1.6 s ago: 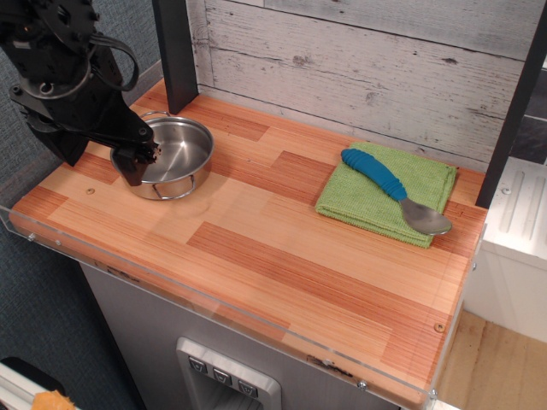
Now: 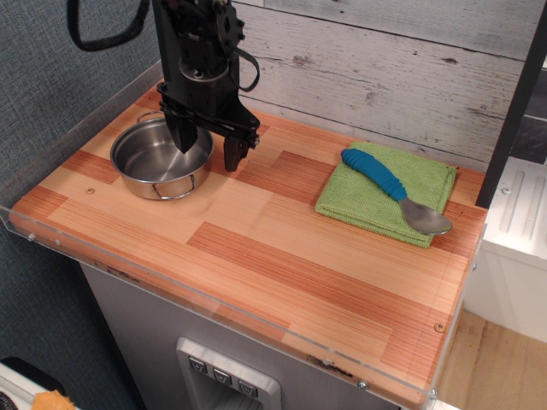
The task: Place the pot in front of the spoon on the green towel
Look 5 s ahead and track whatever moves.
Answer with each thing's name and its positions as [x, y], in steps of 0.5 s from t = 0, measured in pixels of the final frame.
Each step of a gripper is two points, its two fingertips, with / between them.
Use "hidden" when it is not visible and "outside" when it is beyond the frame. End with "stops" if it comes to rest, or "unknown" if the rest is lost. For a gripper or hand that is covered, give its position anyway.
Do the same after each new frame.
silver pot: [163, 157] [159, 158] [155, 159] [160, 165] [204, 194] [248, 222] [291, 250] [316, 272] [321, 275] stops
black robot gripper: [184, 153]/[231, 171] [186, 163]/[219, 176] [189, 172]/[208, 181] [200, 185]/[209, 189] [248, 211]/[258, 212] [296, 236]/[307, 234] [344, 261]/[356, 257] [362, 282]/[380, 276] [358, 288]/[385, 280] [311, 257]/[368, 250] [261, 211]/[333, 208]

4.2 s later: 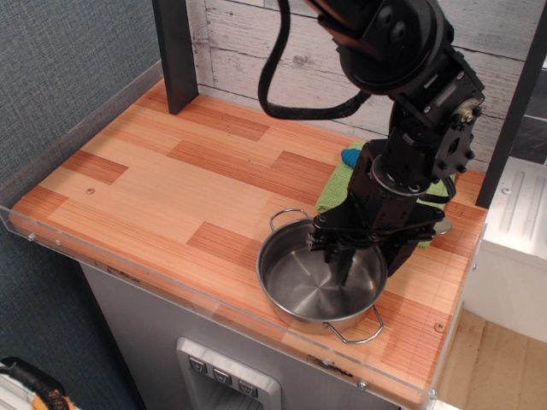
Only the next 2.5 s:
black robot gripper: [341, 285]/[389, 276] [291, 239]/[354, 233] [225, 196]/[296, 197] [146, 164]/[211, 174] [104, 153]/[166, 159] [71, 143]/[129, 148]

